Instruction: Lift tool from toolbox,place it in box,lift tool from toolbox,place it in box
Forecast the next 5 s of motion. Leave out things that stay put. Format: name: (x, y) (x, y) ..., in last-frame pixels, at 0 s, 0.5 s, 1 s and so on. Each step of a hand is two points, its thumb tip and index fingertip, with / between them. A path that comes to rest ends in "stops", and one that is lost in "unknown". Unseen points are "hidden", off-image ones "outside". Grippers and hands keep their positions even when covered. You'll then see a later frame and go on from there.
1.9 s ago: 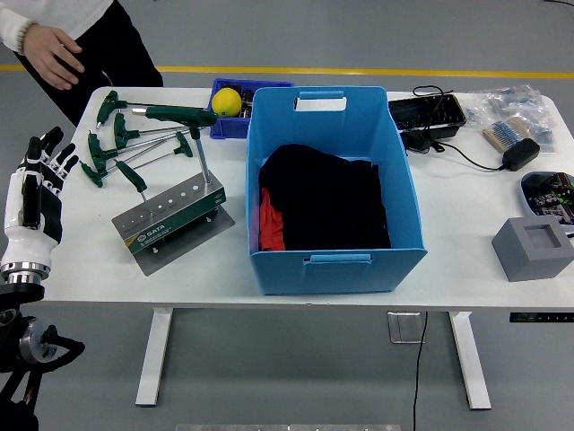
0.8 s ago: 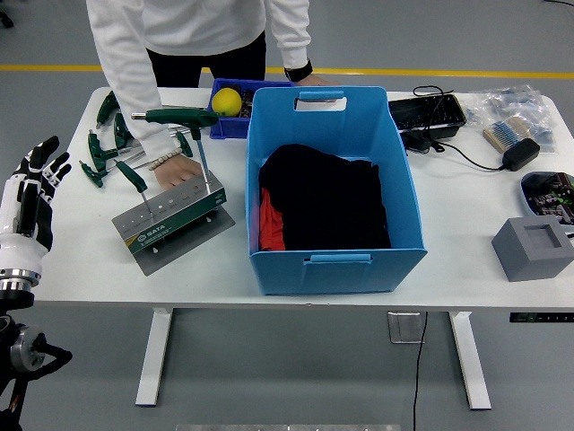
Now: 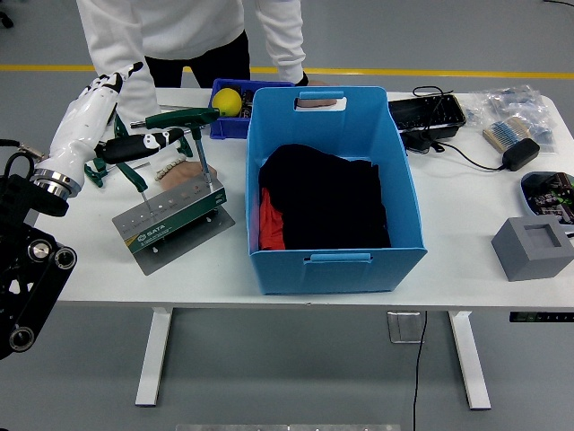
large green T-handle hex key: (192, 142) (192, 142) (192, 142) (192, 142) (193, 143) (193, 143) (194, 142) (193, 140) (192, 134) (193, 119) (195, 99)
white and black robot hand: (181, 132)/(141, 65) (234, 142)/(207, 73) (228, 142)/(205, 95) (221, 146)/(192, 107) (224, 148)/(191, 110) (223, 142)/(187, 109) (224, 140)/(186, 110) (225, 137)/(185, 109) (223, 132)/(185, 102) (220, 117)/(186, 86) (215, 97)/(187, 64)

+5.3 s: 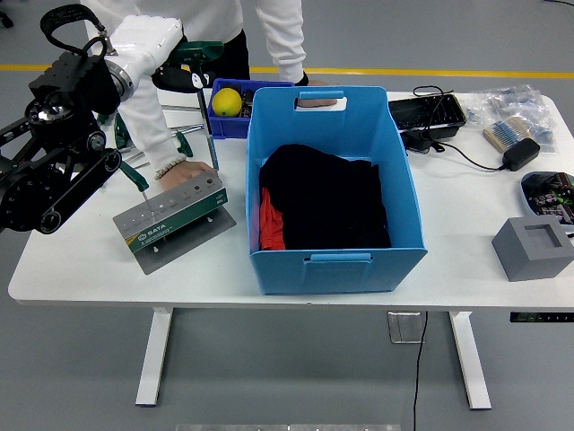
large green T-handle hex key: (196, 83) (214, 56) (291, 73) (333, 170) (328, 190) (328, 200) (309, 200) (293, 202) (303, 209) stops
light blue plastic bin: (330, 191) (330, 191) (330, 191) (330, 191) (332, 195) (333, 201) (334, 204) (334, 204) (333, 205) (331, 208) (330, 209)
white and black robot hand: (212, 80)/(187, 46) (230, 52)/(203, 17) (309, 69)/(284, 31) (351, 172)/(341, 132) (346, 194)/(336, 157) (352, 206)/(344, 168) (364, 196)/(359, 157) (371, 168)/(368, 128) (337, 144)/(332, 102) (260, 145)/(248, 108) (203, 181)/(185, 154)
human hand on the left: (216, 172)/(197, 191) (214, 172)/(195, 189) (202, 173)/(183, 185) (189, 180)/(170, 194) outside outside outside outside (183, 185)/(165, 200) stops
human hand on the right: (305, 102)/(333, 101) (305, 102)/(333, 101) (305, 102)/(333, 101) (305, 102)/(333, 101) (305, 102)/(333, 101) (305, 102)/(333, 101) (305, 102)/(333, 100) (309, 101)/(330, 107) (317, 101)/(327, 118) (323, 104)/(330, 120) (317, 103)/(330, 111)

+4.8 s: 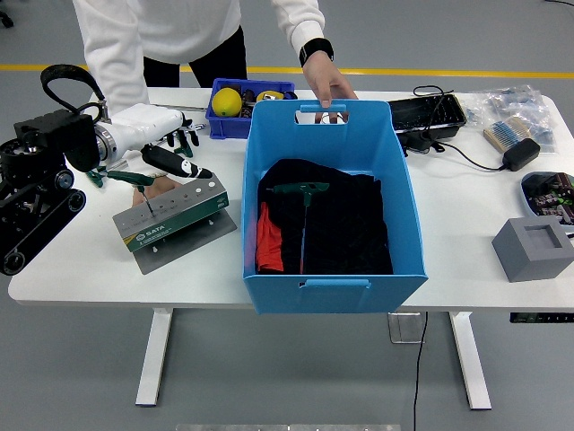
small green T-handle hex key: (140, 192) (140, 192) (141, 192) (143, 193) (143, 193) (142, 194) (143, 191) (148, 180) (155, 164) (160, 145) (174, 119)
grey and green metal tool rack: (175, 224) (175, 224) (175, 224) (175, 224) (175, 224) (173, 224) (175, 224) (178, 224) (182, 222) (186, 220) (187, 219)
white and black robot hand: (212, 174)/(197, 144) (189, 192)/(167, 168) (180, 204)/(156, 176) (179, 210)/(153, 180) (178, 211)/(152, 181) (177, 213)/(149, 182) (176, 211)/(152, 178) (177, 202)/(158, 166) (183, 183)/(166, 146) (191, 161)/(170, 126) (206, 138)/(182, 102)
human hand on the right: (326, 106)/(333, 121) (305, 98)/(327, 96) stops

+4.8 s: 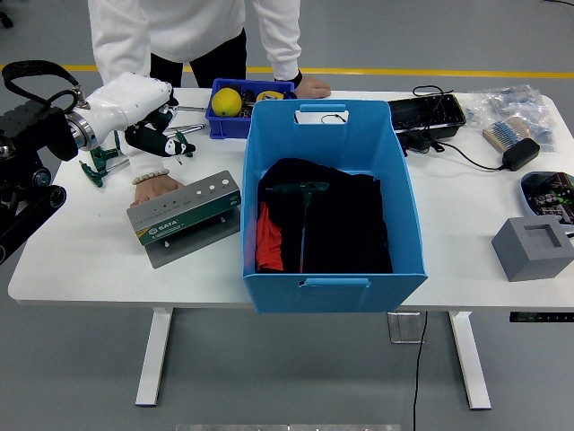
small green T-handle hex key: (164, 129) (189, 102) (314, 146) (314, 207) (300, 262) stops
white and black robot hand: (195, 148)/(172, 112) (224, 122)/(197, 86) (347, 171)/(328, 127) (373, 193)/(364, 159) (366, 181)/(375, 130) (258, 125)/(246, 100) (164, 144)/(171, 139) (103, 143)/(124, 142) (122, 149)/(139, 147) stops
human hand on the left: (187, 188)/(170, 200) (166, 163)/(142, 187) (23, 24)/(17, 23) (22, 5)/(14, 4) outside outside outside outside outside outside outside
human hand on the right: (300, 96)/(327, 92) (300, 96)/(326, 92) (274, 66)/(278, 72) (148, 30)/(156, 33) (61, 61)/(72, 66) outside outside outside outside outside outside

